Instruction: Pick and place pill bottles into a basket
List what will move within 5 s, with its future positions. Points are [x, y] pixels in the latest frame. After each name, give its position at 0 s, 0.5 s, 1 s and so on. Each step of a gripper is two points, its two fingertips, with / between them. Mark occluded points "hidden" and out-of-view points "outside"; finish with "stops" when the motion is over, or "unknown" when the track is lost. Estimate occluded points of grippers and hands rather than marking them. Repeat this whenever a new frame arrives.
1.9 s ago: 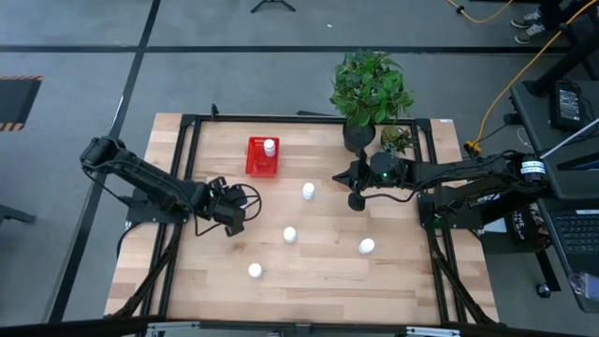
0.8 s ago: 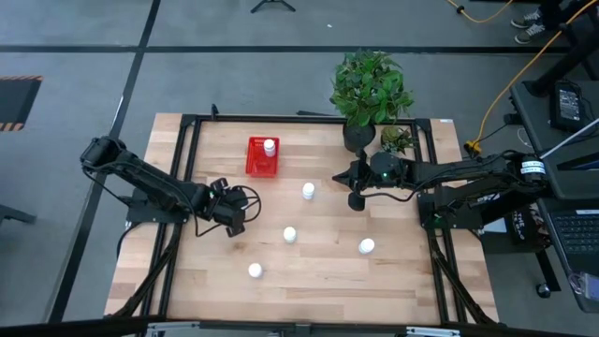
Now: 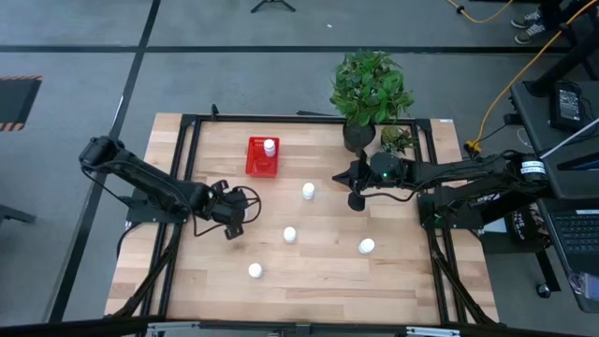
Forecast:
white pill bottle: [244, 212] [241, 212] [243, 197] [254, 178] [255, 165] [257, 151] [257, 144] stops
robot's left gripper: [239, 206]/[242, 215] [238, 203]/[240, 212] [241, 188]/[244, 197] [253, 171]/[255, 179] [253, 144]/[256, 152] [254, 139]/[257, 147] stops

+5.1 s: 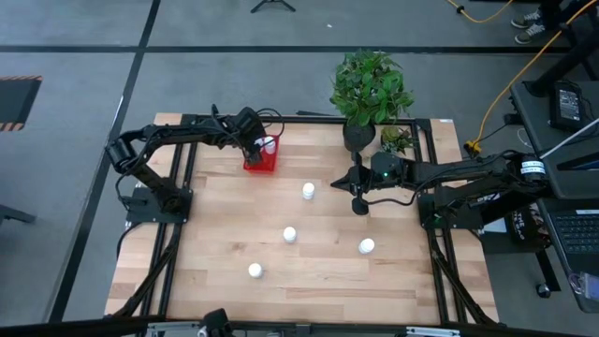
robot's left gripper: [256, 137]/[259, 146] [255, 132]/[260, 141] [256, 132]/[260, 141] [262, 130]/[266, 139] [258, 119]/[263, 129] [268, 154]/[268, 165] [274, 201]/[274, 203] [274, 210]/[274, 210] [268, 203]/[268, 203] [267, 194]/[267, 195] [267, 189]/[268, 196]
robot's right gripper: [331, 186]/[331, 186] [331, 186]/[331, 186] [331, 186]/[331, 186] [331, 186]/[331, 186] [331, 186]/[331, 186] [332, 187]/[332, 186] [335, 191]/[335, 191] [335, 200]/[335, 199] [338, 195]/[338, 194] [332, 193]/[332, 190] [326, 201]/[326, 186]

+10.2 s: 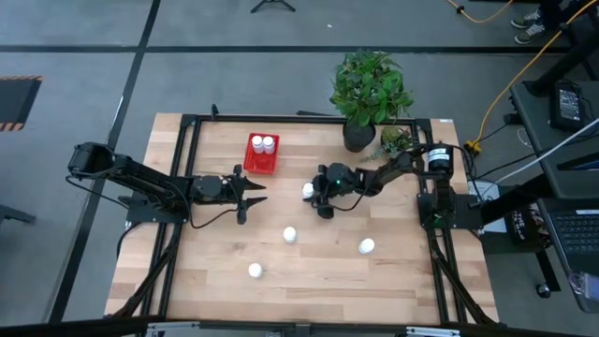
white pill bottle: [308, 191] [316, 192] [321, 186] [321, 183] stops
robot's left gripper: [267, 188]/[268, 197] [267, 188]/[268, 197] [267, 188]/[268, 197] [267, 188]/[268, 197] [267, 187]/[268, 197] [269, 181]/[270, 197] [271, 177]/[272, 193] [286, 171]/[288, 189] [302, 172]/[304, 190] [311, 166]/[312, 183] [315, 165]/[317, 182]
robot's right gripper: [308, 205]/[307, 196] [313, 203]/[312, 194] [316, 195]/[315, 186] [315, 194]/[314, 184] stops

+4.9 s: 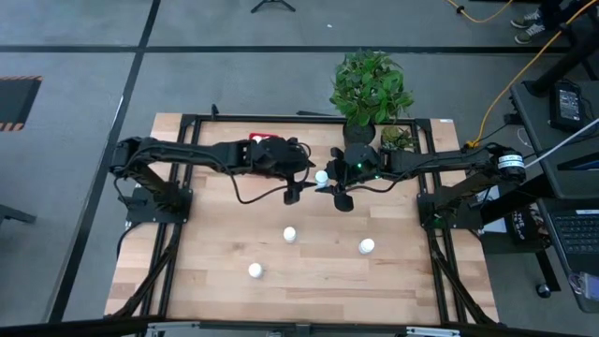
white pill bottle: [321, 180] [320, 179] [316, 180] [315, 179] [314, 179] [314, 180] [312, 180] [300, 178] [287, 176] [277, 167] [268, 153]
robot's left gripper: [315, 166]/[316, 183] [317, 164]/[318, 181] [317, 166]/[318, 183] [316, 167]/[317, 184] [317, 168]/[318, 185] [317, 173]/[317, 184] [316, 174]/[315, 184] [305, 172]/[305, 182] [291, 169]/[291, 179] [279, 161]/[280, 171] [272, 148]/[274, 156]
robot's right gripper: [316, 191]/[315, 180] [315, 190]/[314, 180] [309, 190]/[308, 179] [307, 188]/[306, 177] [309, 189]/[308, 178] [309, 189]/[308, 179] [309, 190]/[308, 178] [312, 188]/[311, 172] [320, 182]/[320, 181] [324, 198]/[324, 197] [326, 195]/[326, 195]

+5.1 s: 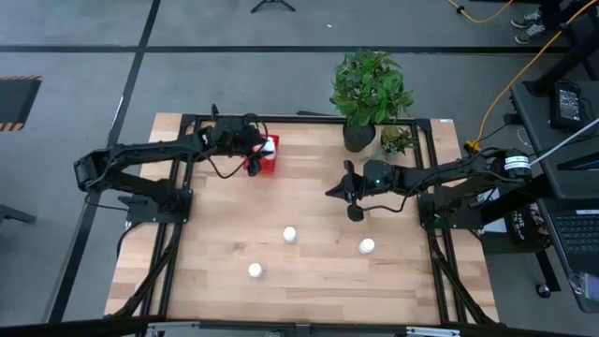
robot's left gripper: [271, 144]/[273, 152] [267, 146]/[270, 154] [265, 146]/[268, 153] [268, 149]/[272, 156] [270, 148]/[273, 155] [270, 145]/[274, 152] [270, 144]/[274, 153] [270, 144]/[275, 153] [271, 141]/[276, 150] [275, 137]/[280, 146] [274, 158]/[276, 169]

